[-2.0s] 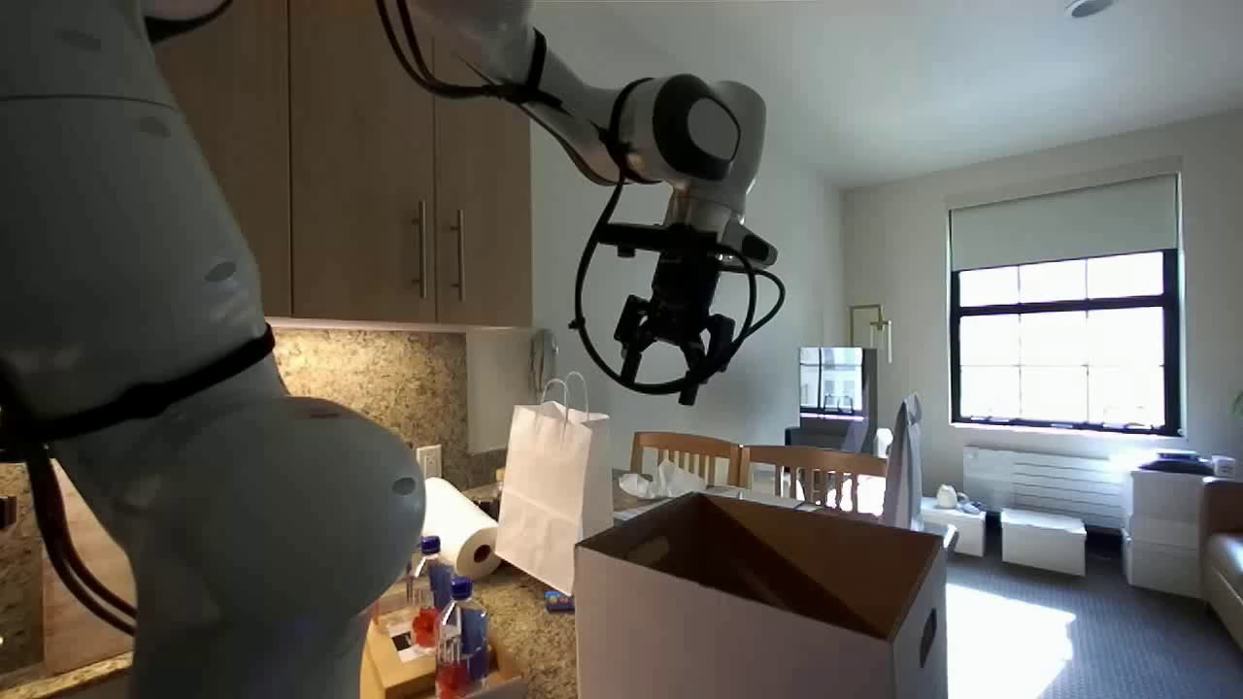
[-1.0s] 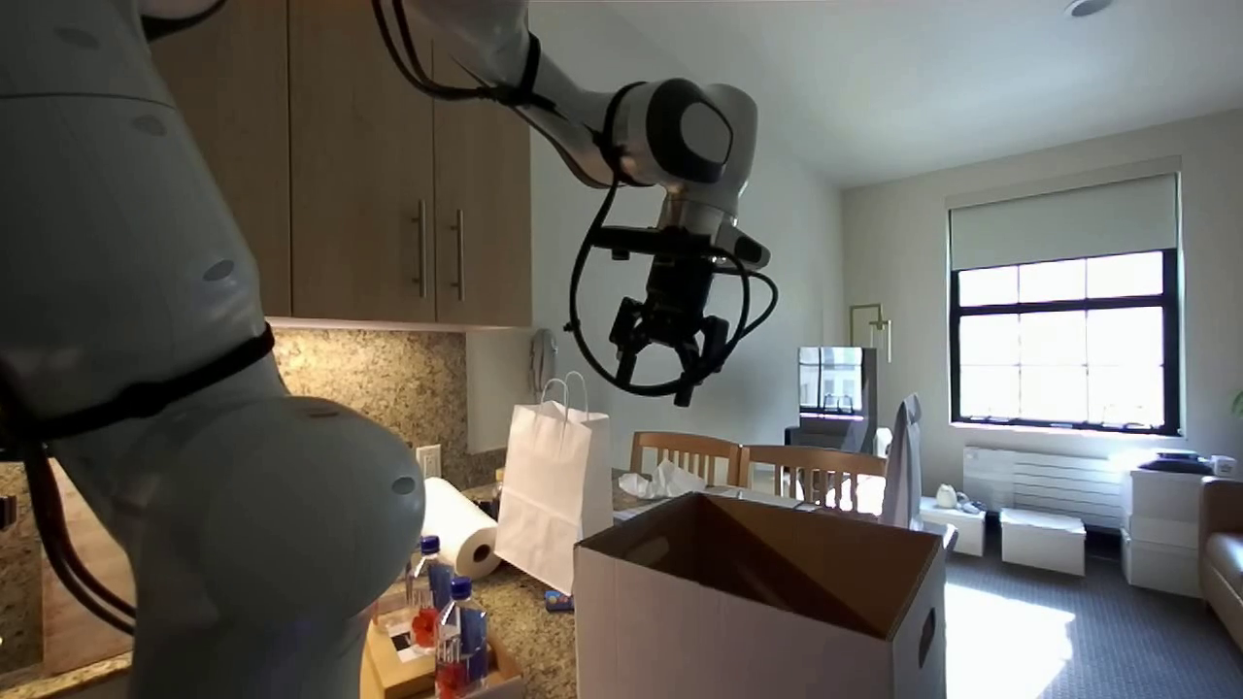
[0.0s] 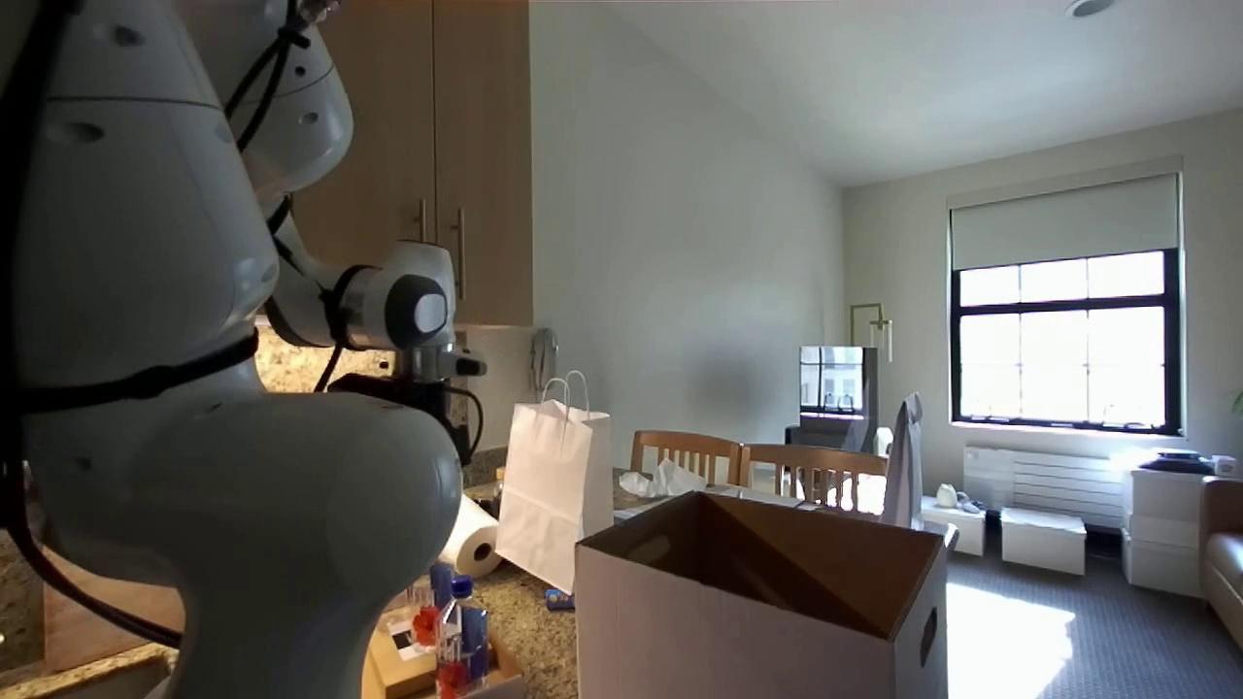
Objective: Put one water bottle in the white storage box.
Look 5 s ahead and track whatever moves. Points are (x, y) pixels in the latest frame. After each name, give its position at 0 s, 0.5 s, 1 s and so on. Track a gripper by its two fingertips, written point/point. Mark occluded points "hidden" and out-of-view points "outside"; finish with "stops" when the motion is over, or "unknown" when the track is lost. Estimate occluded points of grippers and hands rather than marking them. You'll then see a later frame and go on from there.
gripper: (447, 494)/(404, 480) (455, 516)/(417, 513) (399, 577)/(359, 574) (431, 550)/(395, 547) (458, 552)/(425, 549) (447, 562)/(428, 559) (434, 554)/(430, 553) (437, 555)/(428, 553) (430, 550)/(403, 545) (425, 549)/(390, 543) (414, 554)/(396, 551)

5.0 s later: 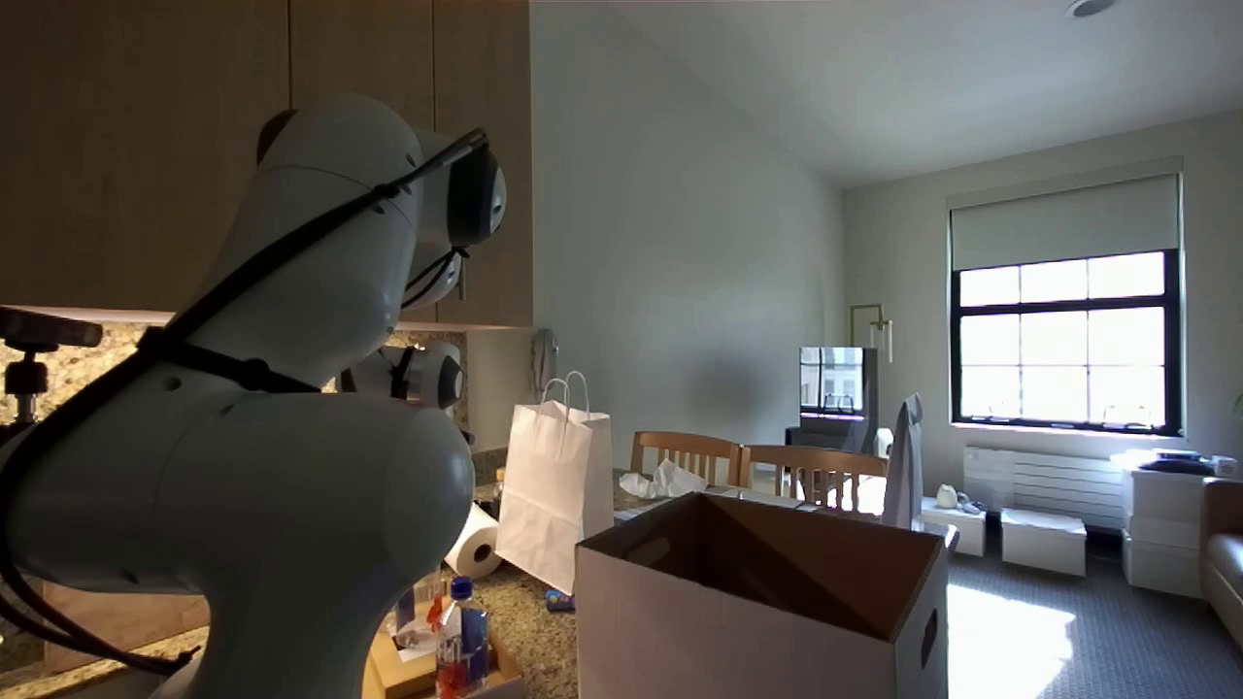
Fiji water bottle: (418, 581) (417, 582) (416, 583) (416, 584) (416, 584) (415, 583) (414, 581) (413, 579) (411, 574) (410, 567) (439, 532)
gripper: (414, 554)/(396, 551) (412, 551)/(410, 550) (430, 539)/(416, 537) (434, 535)/(397, 532) (425, 551)/(384, 546) (412, 560)/(395, 557) (419, 556)/(392, 550) (426, 549)/(387, 541) (422, 545)/(403, 541) (423, 540)/(408, 538) (435, 509)/(420, 506)

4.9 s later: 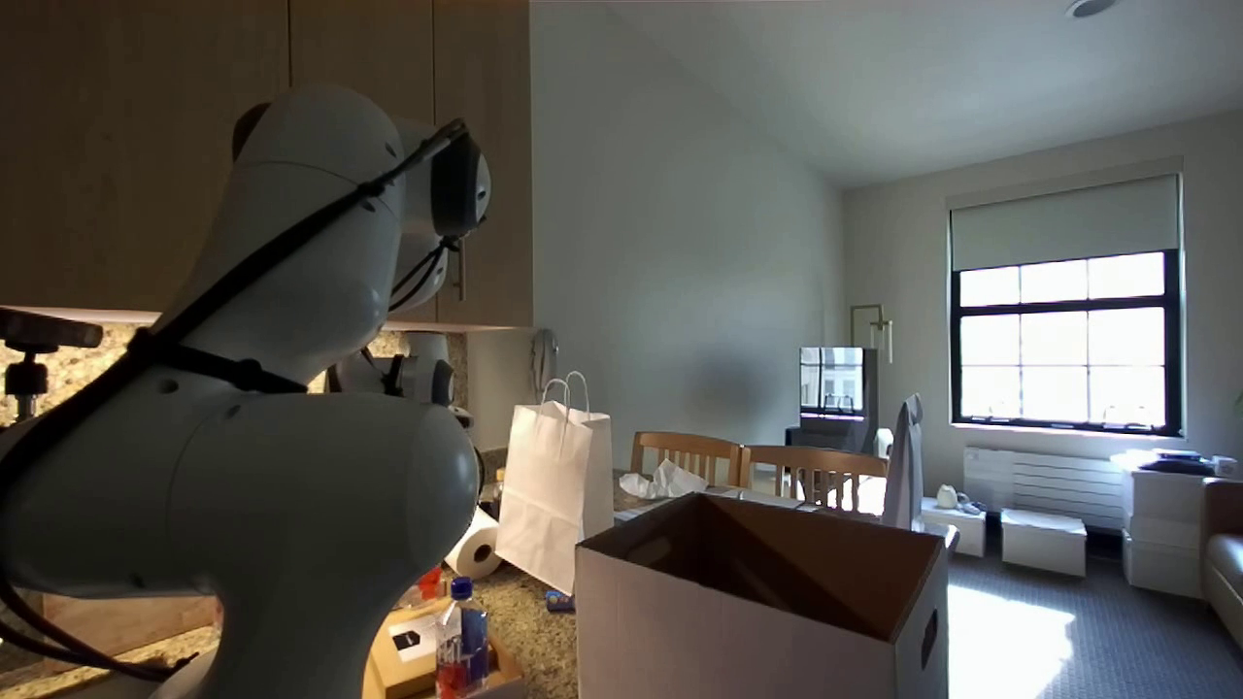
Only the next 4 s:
Fiji water bottle: (414, 557) (511, 461) (603, 389) (685, 377) (737, 443) hidden hidden hidden hidden
gripper: (428, 525)/(412, 523) (496, 434)/(482, 433) (596, 341)/(584, 343) (675, 333)/(663, 337) (740, 396)/(724, 401) (754, 441)/(729, 441) (738, 398)/(696, 398) (626, 390)/(585, 386) (534, 396)/(487, 388)

